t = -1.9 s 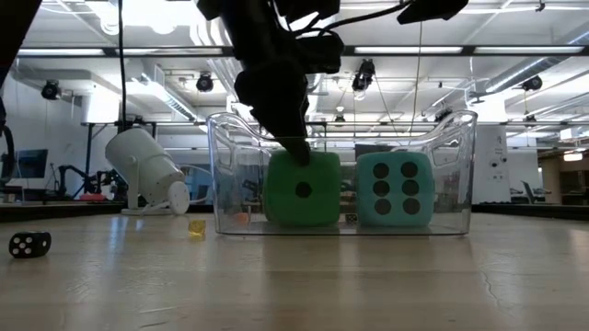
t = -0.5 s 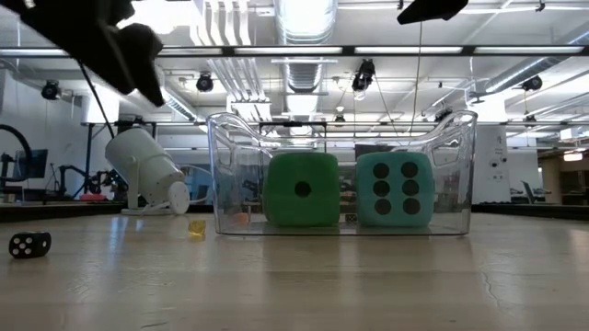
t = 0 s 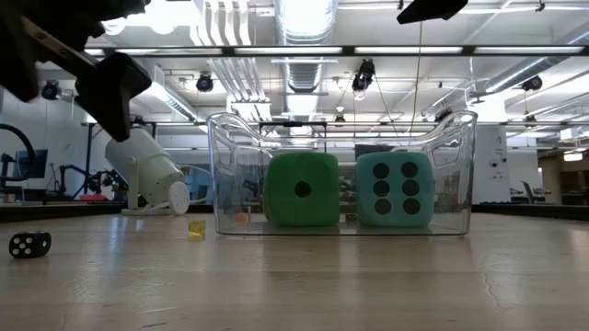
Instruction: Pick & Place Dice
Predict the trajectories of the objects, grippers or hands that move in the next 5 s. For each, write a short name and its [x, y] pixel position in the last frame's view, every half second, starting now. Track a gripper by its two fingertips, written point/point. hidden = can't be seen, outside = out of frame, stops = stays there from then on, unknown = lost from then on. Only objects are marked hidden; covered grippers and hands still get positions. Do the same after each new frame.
robot's left gripper: [123, 139]/[29, 99] [99, 161]/outside [87, 184]/outside [65, 198]/outside [76, 190]/[3, 185] [102, 189]/[51, 188] [108, 188]/[58, 186] [106, 186]/[36, 180] [73, 226]/outside [60, 241]/outside [43, 247]/[23, 254]

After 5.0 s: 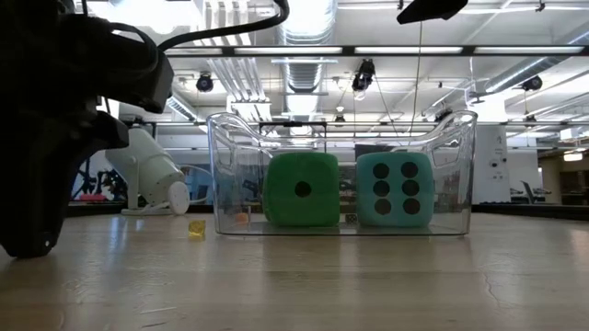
small black die with white pips: [32, 245] [87, 178] [174, 118] [246, 116] [265, 138] [264, 144] [269, 144] [278, 141] [272, 166] [263, 197] [255, 222]
robot's left gripper: [43, 247]/[23, 254] [53, 224]/[43, 226] [193, 109]/[192, 107] [263, 113]/[264, 112] [268, 136]/[269, 135] [263, 149]/[265, 147] [269, 148]/[271, 144] [279, 144]/[282, 144] [280, 154]/[283, 157] [291, 135]/[293, 136] [271, 70]/[272, 61]

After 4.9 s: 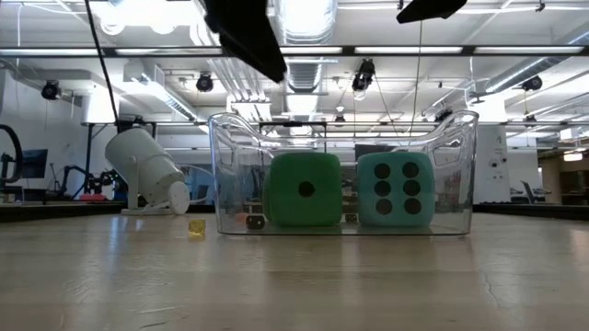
small translucent yellow die: [197, 228] [197, 228] [197, 228] [197, 228] [197, 228] [197, 228] [197, 228] [197, 228] [198, 227] [191, 217] [179, 201]
robot's left gripper: [280, 80]/[282, 72] [234, 57]/[229, 45] [174, 114]/[166, 111] [145, 168]/[132, 170] [190, 200]/[186, 202] [204, 207]/[199, 208] [203, 211]/[198, 213] [202, 225]/[197, 228] [199, 228]/[196, 230] [198, 229]/[196, 230] [179, 204]/[177, 204]

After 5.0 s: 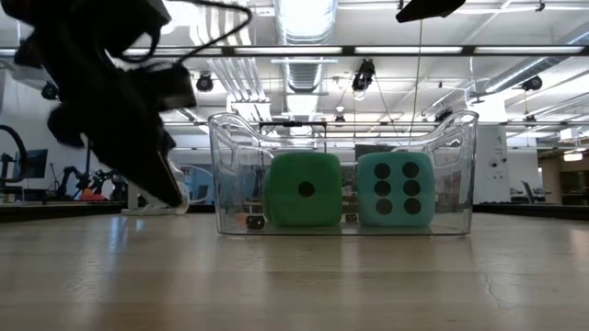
small translucent yellow die: [179, 201] [210, 160] [242, 119] [260, 107] [270, 116] [241, 134] [231, 128] [237, 122] [260, 108] [249, 126] [251, 107]
robot's left gripper: [179, 204]/[177, 204] [201, 86]/[200, 82] [237, 99]/[236, 97] [269, 116]/[269, 115] [269, 120]/[268, 117] [243, 136]/[239, 135] [234, 129]/[229, 128] [246, 123]/[242, 120] [255, 123]/[252, 117] [250, 131]/[246, 125] [253, 113]/[248, 105]

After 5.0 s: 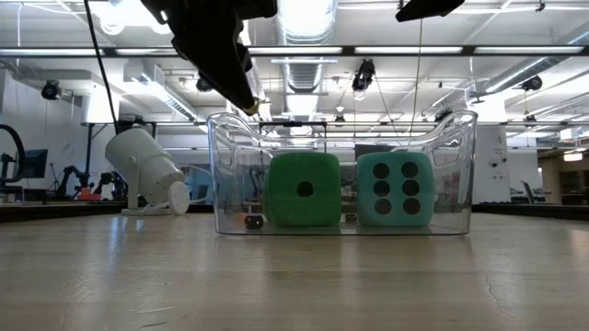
small translucent yellow die: [251, 107] [255, 111] [257, 134] [269, 182] [287, 222] stops
robot's left gripper: [253, 113]/[248, 105] [256, 120]/[252, 114] [258, 135]/[253, 132] [259, 133]/[256, 131] [256, 111]/[253, 107] [219, 94]/[220, 92] [210, 123]/[213, 123] [206, 138]/[214, 137] [211, 178]/[223, 179] [227, 190]/[240, 190] [225, 203]/[237, 205]

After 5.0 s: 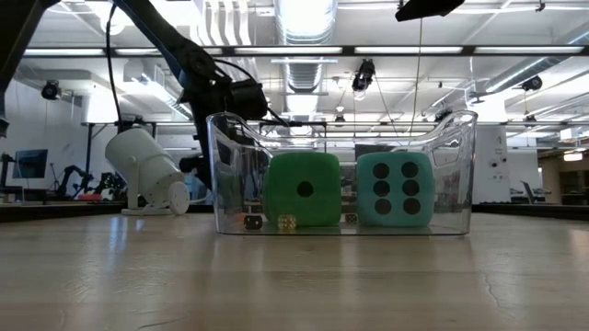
robot's left gripper: [225, 203]/[237, 205] [224, 207]/[236, 209] [224, 214]/[236, 215] [228, 217]/[234, 218] [225, 213]/[228, 213] [239, 149]/[243, 148] [258, 105]/[260, 103] [276, 137]/[279, 136] stops

